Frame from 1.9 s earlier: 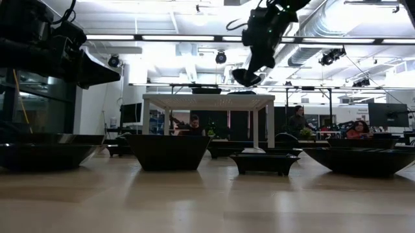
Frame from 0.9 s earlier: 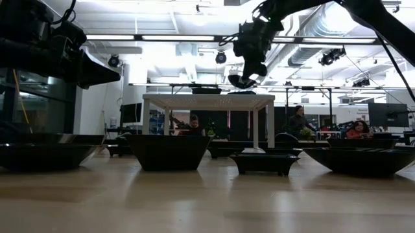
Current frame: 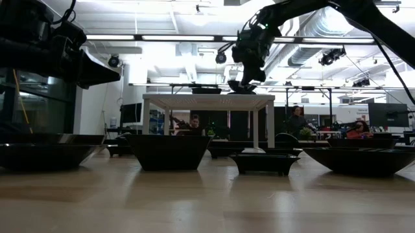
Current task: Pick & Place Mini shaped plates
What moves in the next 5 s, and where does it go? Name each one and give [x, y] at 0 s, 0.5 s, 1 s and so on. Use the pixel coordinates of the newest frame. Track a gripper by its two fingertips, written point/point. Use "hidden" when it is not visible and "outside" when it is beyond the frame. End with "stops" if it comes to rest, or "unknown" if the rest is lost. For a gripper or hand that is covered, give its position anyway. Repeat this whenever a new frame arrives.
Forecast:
robot's right gripper: [243, 85]/[243, 85] [243, 87]/[243, 87] [244, 86]/[245, 88] [251, 72]/[252, 74] [251, 48]/[251, 50] [257, 21]/[255, 24] [306, 33]/[304, 36] [375, 95]/[373, 98] [373, 126]/[371, 129] [364, 145]/[362, 147] [361, 150]/[360, 151]

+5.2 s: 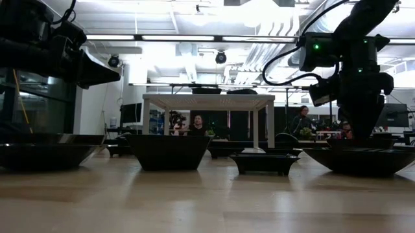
black square bowl: [361, 150] [359, 139] [340, 94] [311, 50] [264, 28] [229, 38] [217, 46] [205, 55] [207, 63] [206, 71] [207, 77]
robot's right gripper: [361, 150]/[360, 150] [358, 138]/[358, 138] [352, 104]/[352, 104] [321, 51]/[321, 51] [268, 32]/[268, 32] [227, 48]/[228, 48] [214, 65]/[215, 65] [213, 63]/[213, 63] [218, 68]/[218, 68] [215, 74]/[215, 74] [218, 80]/[218, 81]

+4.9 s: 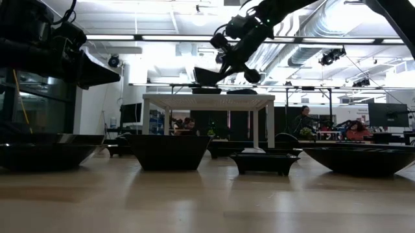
black square bowl: [207, 76] [206, 80] [205, 86] [204, 89] stops
robot's right gripper: [217, 80]/[217, 80] [216, 83]/[216, 83] [215, 83]/[216, 84] [215, 83]/[217, 85] [225, 60]/[227, 63] [263, 43]/[264, 45] [298, 19]/[297, 20] [349, 48]/[348, 50] [382, 93]/[380, 97] [389, 129]/[387, 138] [369, 153]/[369, 159]

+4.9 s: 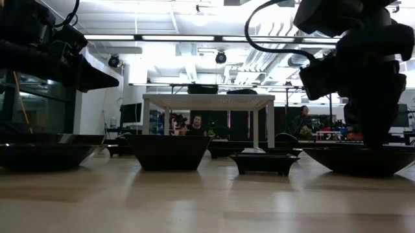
black oval dish: [361, 161] [361, 161] [361, 161] [348, 136] [314, 88] [276, 46] [262, 27] [249, 29] [240, 41] [235, 53] [236, 62]
robot's right gripper: [373, 149]/[373, 156] [370, 156]/[370, 162] [370, 159]/[370, 160] [355, 144]/[355, 144] [318, 80]/[319, 80] [287, 52]/[287, 52] [272, 34]/[272, 34] [253, 34]/[253, 34] [251, 50]/[251, 50] [244, 54]/[244, 54] [246, 65]/[246, 65]

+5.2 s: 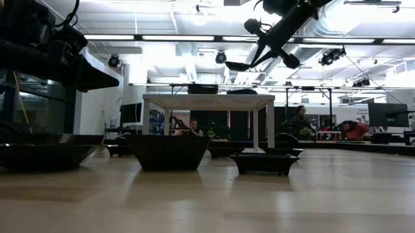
black oval dish: [238, 66] [239, 80] [243, 83] [243, 88] [242, 90] stops
robot's right gripper: [249, 68]/[249, 68] [251, 80]/[251, 80] [255, 83]/[255, 83] [255, 89]/[255, 89] [253, 90]/[254, 90] [253, 90]/[254, 90] [253, 90]/[254, 90] [252, 89]/[256, 91] [251, 76]/[259, 82] [283, 61]/[288, 69] [316, 96]/[325, 105]

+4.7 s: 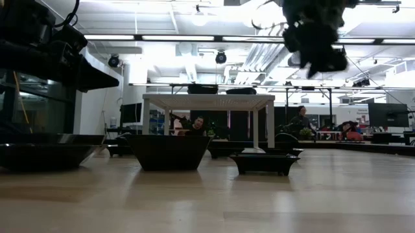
black footed rectangular dish: [280, 155] [280, 155] [280, 155] [280, 155] [280, 155] [280, 155] [279, 155] [271, 146] [250, 123] [222, 98] [195, 72]
robot's right gripper: [302, 70]/[308, 79] [318, 111]/[328, 120] [305, 132]/[319, 140] [289, 148]/[303, 157] [291, 149]/[302, 156] [293, 151]/[300, 155] [289, 155]/[297, 160] [293, 156]/[293, 157] [250, 111]/[251, 112] [234, 73]/[234, 74] [202, 74]/[203, 75]

